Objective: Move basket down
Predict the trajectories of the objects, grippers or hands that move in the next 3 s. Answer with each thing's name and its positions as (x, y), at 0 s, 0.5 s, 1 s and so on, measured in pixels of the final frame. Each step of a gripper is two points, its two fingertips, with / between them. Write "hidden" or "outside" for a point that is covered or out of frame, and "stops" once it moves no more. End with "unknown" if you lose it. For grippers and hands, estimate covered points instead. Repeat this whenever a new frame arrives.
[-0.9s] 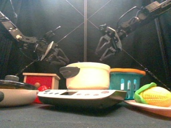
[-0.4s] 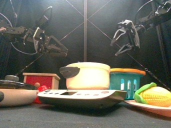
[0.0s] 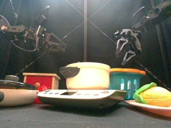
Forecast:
teal basket with orange rim: (126, 84) (126, 84) (127, 84) (128, 84) (130, 84) (134, 82) (136, 82)
left gripper: (66, 46)/(64, 50) (60, 49)/(58, 53) (60, 49)/(58, 53) (59, 50)/(57, 54) stops
right gripper: (117, 56)/(123, 64) (121, 60)/(122, 64) (121, 64)/(123, 68) (122, 68)/(123, 71) (123, 72)/(124, 75) (130, 70)/(131, 72) (135, 69)/(135, 71)

